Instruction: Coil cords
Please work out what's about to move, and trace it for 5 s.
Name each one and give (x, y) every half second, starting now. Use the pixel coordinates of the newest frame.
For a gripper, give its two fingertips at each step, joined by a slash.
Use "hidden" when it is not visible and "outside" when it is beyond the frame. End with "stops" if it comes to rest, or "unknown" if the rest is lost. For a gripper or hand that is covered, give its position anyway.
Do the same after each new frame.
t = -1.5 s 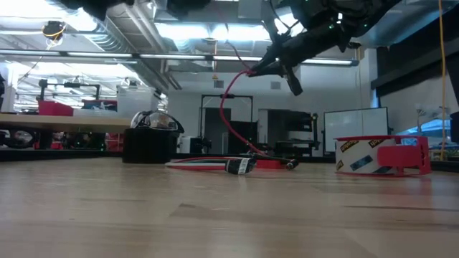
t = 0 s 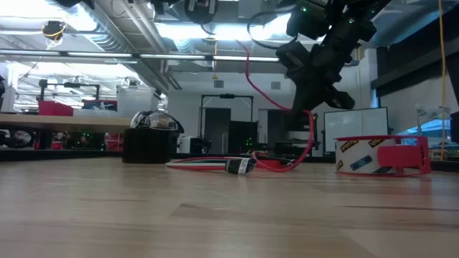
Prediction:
red cord: (283, 122) (270, 123) (256, 125) (246, 123) (242, 118) (232, 109) (213, 105) (193, 118) (175, 133) (198, 133) (211, 133)
round black device with white labels: (202, 9) (192, 12) (183, 16) (177, 19) hidden hidden hidden hidden (179, 17) (216, 37) (239, 30)
robot's left gripper: outside outside (181, 1)/(181, 1) (182, 3)/(182, 3) outside outside outside outside outside (219, 10)/(219, 10) (240, 9)/(240, 9)
robot's right gripper: (295, 118)/(295, 119) (297, 120)/(298, 120) (299, 120)/(301, 122) (286, 109)/(292, 115) (292, 107)/(300, 115) (290, 78)/(297, 86) (336, 20)/(339, 31) (352, 32)/(353, 44) (340, 40)/(340, 52) (314, 57)/(317, 67) (299, 67)/(302, 78)

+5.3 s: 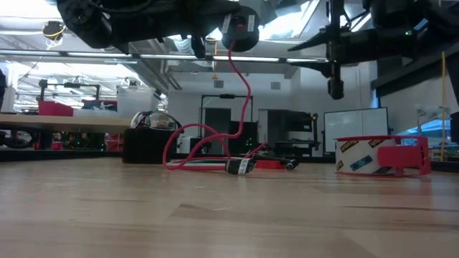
red cord: (212, 133) (213, 132) (214, 130) (214, 130) (214, 130) (214, 130) (213, 130) (213, 129) (211, 127) (213, 124) (227, 119)
round black device with white labels: (240, 31) (240, 26) (240, 21) (240, 21) (240, 20) (240, 20) (240, 19) (239, 18) (238, 17) (242, 21) (253, 18)
robot's left gripper: (240, 7)/(240, 7) outside outside outside outside outside outside outside outside (233, 2)/outside (236, 35)/(237, 24)
robot's right gripper: (287, 51)/(288, 63) (265, 39)/(264, 52) (264, 26)/(262, 40) (262, 20)/(260, 34) (262, 17)/(260, 31) (247, 24)/(246, 38) (247, 30)/(247, 34) (247, 30)/(246, 34) (246, 32)/(246, 33) (246, 35)/(246, 35) (277, 30)/(277, 30)

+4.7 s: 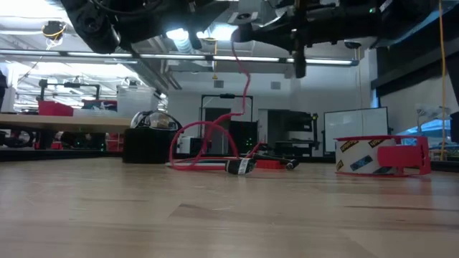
red cord: (215, 123) (235, 117) (256, 110) (264, 108) (263, 108) (263, 108) (264, 108) (282, 108) (294, 110) (286, 105) (273, 101)
round black device with white labels: (245, 24) (258, 14) (271, 4) (276, 0) (276, 0) (276, 0) (278, 0) (271, 29) (275, 48) (276, 59) (276, 68)
robot's left gripper: (230, 3)/outside (235, 59)/(237, 51) (234, 76)/(239, 70) (265, 86)/(272, 80) (279, 94)/(287, 88) (282, 94)/(286, 90) (286, 90)/(286, 90) (307, 71)/(307, 71) (325, 68)/(325, 68) (307, 61)/(307, 60) (284, 49)/(284, 49)
robot's right gripper: (255, 37)/(255, 37) (284, 24)/(284, 24) (282, 1)/(282, 1) (282, 1)/(282, 2) outside outside outside (276, 27)/(276, 27) (276, 50)/(276, 50) (279, 61)/(279, 61) (282, 74)/(282, 74)

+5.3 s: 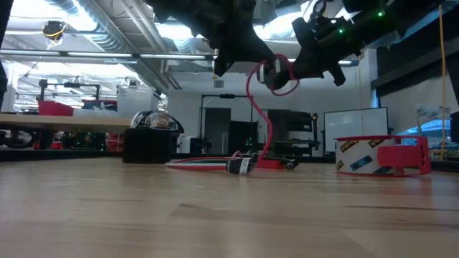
red cord: (264, 102) (260, 99) (255, 106) (239, 107) (223, 107) (217, 110) (225, 115) (232, 121) (237, 122) (241, 122) (248, 122)
round black device with white labels: (275, 73) (276, 82) (275, 84) (274, 72) (274, 61) (274, 51) (274, 44) (275, 38) (276, 35) (277, 34) (281, 35)
robot's left gripper: (272, 60)/(272, 60) (268, 44)/(268, 44) (259, 56)/(259, 56) (249, 66)/(249, 66) (214, 93)/(214, 93) (217, 90)/(217, 90) (245, 92)/(245, 92) (252, 97)/(252, 97) (253, 97)/(253, 97) (250, 99)/(253, 98) (206, 123)/(209, 124)
robot's right gripper: (284, 79)/(285, 79) (287, 87)/(287, 87) (287, 90)/(287, 90) (285, 89)/(285, 89) (287, 73)/(287, 73) (282, 50)/(282, 50) (285, 39)/(286, 39) (287, 36)/(287, 36) (287, 29)/(287, 29) (288, 29)/(288, 29) (291, 35)/(291, 35)

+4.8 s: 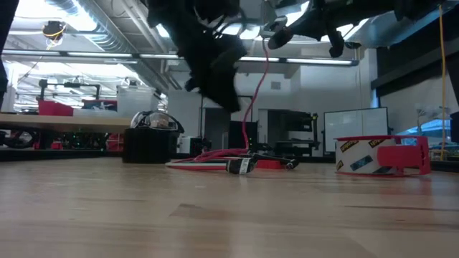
red cord: (244, 122) (254, 122) (265, 123) (263, 118) (251, 103) (256, 100) (257, 100) (258, 101) (259, 103) (255, 104) (248, 99)
round black device with white labels: (278, 33) (287, 37) (296, 41) (296, 26) (285, 0) (282, 0) (274, 1) (270, 3) (268, 11) (260, 14) (257, 5)
robot's left gripper: (231, 113)/(236, 112) (190, 123)/(192, 125) (147, 99)/(148, 99) (178, 66)/(178, 64) (196, 52)/(196, 49) (217, 70)/(218, 69) (247, 65)/(249, 64) (246, 74)/(250, 71) (248, 68)/(255, 62) stops
robot's right gripper: (288, 32)/(288, 32) (296, 44)/(296, 44) (303, 46)/(303, 46) (298, 24)/(298, 24) outside outside (277, 6)/(277, 6) (277, 4)/(277, 4) (282, 15)/(282, 15) (270, 17)/(270, 17) (267, 7)/(267, 7)

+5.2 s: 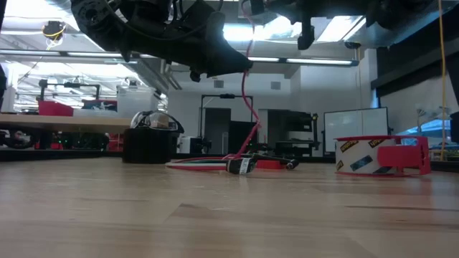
red cord: (247, 97) (258, 98) (270, 100) (279, 101) (278, 103) (269, 102) (255, 104) (251, 102) (252, 99) (258, 93) (229, 97)
round black device with white labels: (257, 2) (259, 18) (260, 34) (261, 52) (260, 78) (265, 83) (270, 81) (273, 50) (269, 36) (270, 27) (265, 18)
robot's left gripper: (249, 68)/(252, 66) (251, 67)/(251, 67) (286, 63)/(286, 63) (282, 59)/(282, 59) (281, 61)/(281, 61) (263, 66)/(263, 66) (246, 69)/(246, 69) (242, 72)/(242, 72) (245, 66)/(245, 66) (252, 61)/(253, 59) (247, 89)/(251, 83)
robot's right gripper: (267, 6)/(267, 6) (268, 19)/(268, 19) (267, 33)/(267, 33) (262, 48)/(262, 48) (266, 73)/(266, 73) (273, 81)/(273, 81) (275, 76)/(275, 76) (279, 48)/(279, 48) (277, 33)/(277, 33) (276, 25)/(276, 25) (276, 18)/(276, 18)

